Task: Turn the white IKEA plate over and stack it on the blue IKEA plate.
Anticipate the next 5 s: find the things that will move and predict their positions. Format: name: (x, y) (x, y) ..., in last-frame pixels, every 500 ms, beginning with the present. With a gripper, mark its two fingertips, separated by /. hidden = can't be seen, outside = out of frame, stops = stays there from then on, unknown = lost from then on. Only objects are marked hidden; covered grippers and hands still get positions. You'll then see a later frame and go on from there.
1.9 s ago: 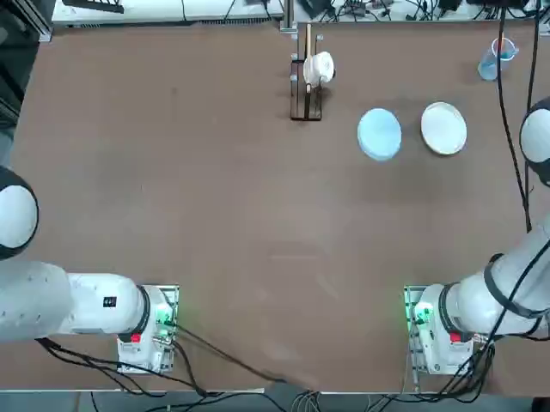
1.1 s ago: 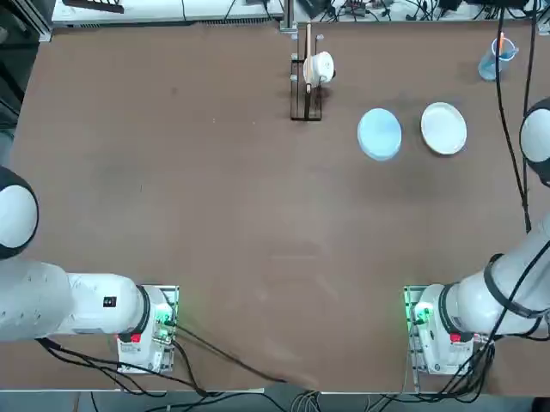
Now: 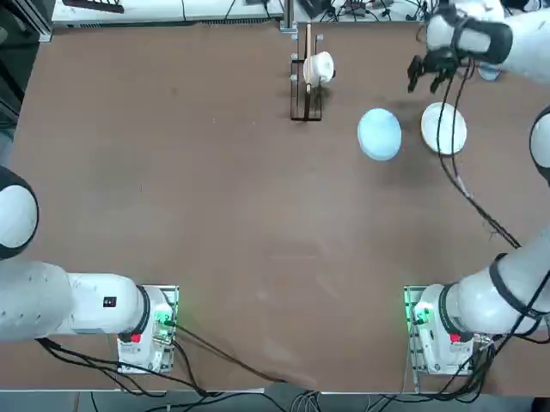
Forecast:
white plate: (443, 128) (443, 128) (443, 128) (443, 128) (444, 128) (442, 124) (437, 109) (405, 92) (374, 83) (353, 85) (356, 114)
right gripper: (410, 91)/(432, 92) (413, 114)/(434, 115) (412, 125)/(433, 125) (415, 130)/(428, 129) (418, 132)/(425, 131) (420, 125)/(425, 123) (416, 104)/(422, 103) (391, 79)/(397, 79) (368, 63)/(372, 65) (355, 62)/(358, 66) (364, 97)/(367, 100)

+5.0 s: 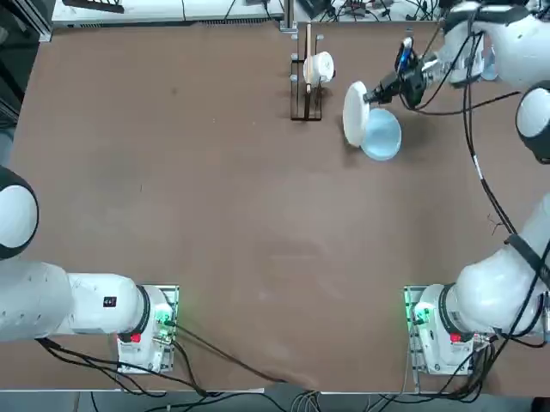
white plate: (356, 114) (359, 117) (364, 120) (372, 122) (379, 124) (380, 129) stops
right gripper: (364, 97)/(367, 100) (369, 100)/(371, 104) (377, 105)/(380, 109) (388, 110)/(390, 114) (399, 114)/(401, 118) (410, 112)/(412, 117) (425, 95)/(426, 100) (416, 93)/(424, 95) (407, 91)/(421, 91) (398, 88)/(418, 87) (387, 101)/(408, 101)

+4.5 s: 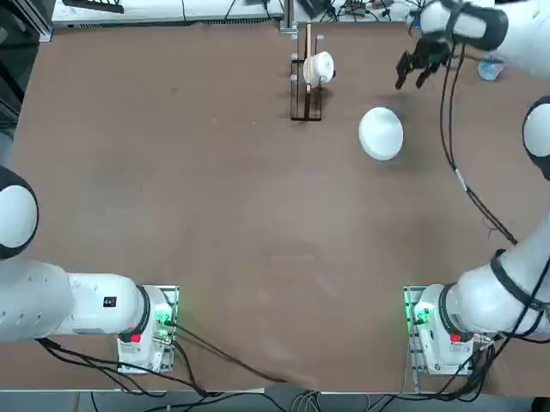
right gripper: (398, 88)/(418, 87) (387, 101)/(408, 101) (377, 113)/(397, 115) (368, 124)/(388, 126) (367, 128)/(386, 130) (364, 131)/(384, 133) (361, 132)/(381, 134) (360, 131)/(380, 135) (362, 127)/(383, 130) (364, 122)/(385, 126) (375, 101)/(398, 104)

